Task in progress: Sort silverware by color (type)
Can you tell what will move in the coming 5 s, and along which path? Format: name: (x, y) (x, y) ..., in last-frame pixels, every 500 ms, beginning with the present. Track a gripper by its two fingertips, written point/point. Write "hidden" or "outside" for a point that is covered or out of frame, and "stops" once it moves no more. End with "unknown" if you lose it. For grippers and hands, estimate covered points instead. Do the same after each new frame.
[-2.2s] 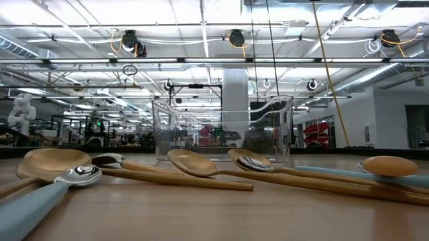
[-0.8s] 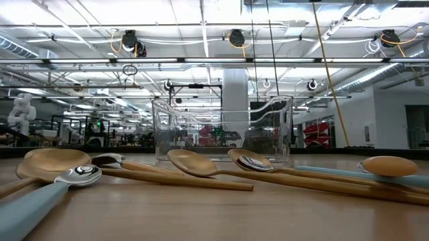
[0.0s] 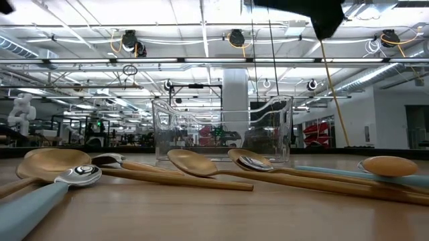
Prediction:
blue-handled silver spoon: (340, 173) (340, 173) (340, 173) (338, 173) (337, 173) (334, 172) (324, 170) (287, 110) (279, 37) hidden hidden
orange-handled silver spoon: (387, 166) (386, 166) (385, 167) (383, 167) (379, 165) (376, 158) (365, 157) (352, 138) (342, 158) (340, 165) (340, 165)
robot's left gripper: (8, 8)/outside outside (105, 22)/(102, 16) (115, 19)/(112, 13) (117, 19)/(114, 14) (119, 20)/(116, 15) (119, 20)/(116, 15) (120, 19)/(117, 13) (147, 5)/outside outside outside
robot's right gripper: outside/(250, 7) (263, 61)/(265, 76) (300, 132)/(299, 139) (310, 168)/(308, 170) (293, 154)/(291, 157) (301, 177)/(297, 177) (298, 178)/(297, 177) (266, 119)/(266, 120) (243, 32)/(244, 35) outside outside

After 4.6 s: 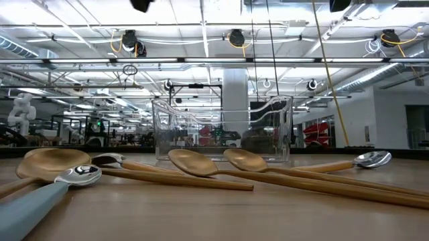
robot's left gripper: outside outside outside outside (337, 3)/outside outside outside outside outside outside outside

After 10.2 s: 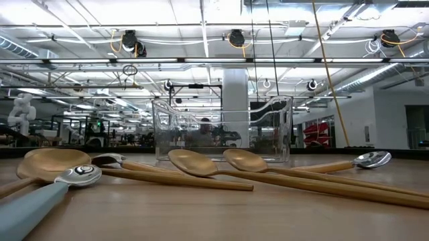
gold spoon: (320, 175) (320, 175) (320, 175) (320, 175) (320, 175) (321, 175) (323, 175) (315, 172) (310, 161) (290, 103) (271, 77)
robot's left gripper: outside outside outside outside outside outside outside outside (155, 14)/(152, 1) outside outside
robot's right gripper: outside outside outside/(302, 14) (270, 100)/(271, 106) (276, 167)/(278, 165) (280, 174)/(281, 171) (279, 171)/(281, 167) (270, 178)/(271, 176) (265, 160)/(266, 159) (242, 95)/(242, 95) (234, 36)/(234, 36)

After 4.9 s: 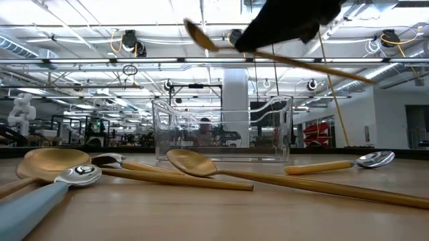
gold spoon: (275, 57) (253, 158) (240, 165) (240, 165) (240, 165) (240, 165) (240, 165) (245, 167) (233, 130) (221, 94) (209, 57)
gold spoon: (298, 181) (279, 170) (290, 179) stops
robot's right gripper: (234, 51)/(234, 51) (229, 11)/(229, 12) (214, 74)/(214, 74) (211, 143)/(215, 142) (208, 148)/(218, 144) (211, 155)/(221, 152) (215, 183)/(224, 177) (217, 182)/(218, 181) (205, 140)/(205, 140) (197, 56)/(197, 56) (192, 58)/(192, 58)

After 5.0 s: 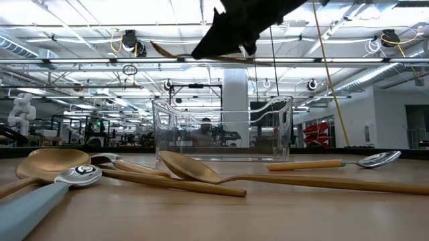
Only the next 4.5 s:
gold spoon: (209, 57) (217, 81) (225, 106) (231, 127) (229, 134) (232, 154) stops
robot's left gripper: outside outside outside outside outside outside outside (132, 6)/outside (132, 6)/outside (138, 10)/outside
robot's right gripper: (192, 58)/(192, 58) (203, 84)/(204, 84) (212, 96)/(212, 96) (215, 129)/(215, 129) (218, 136)/(218, 135) (216, 132)/(219, 130) (223, 72)/(224, 74) (268, 41)/(260, 51) (292, 130)/(277, 130) (267, 187)/(259, 179)

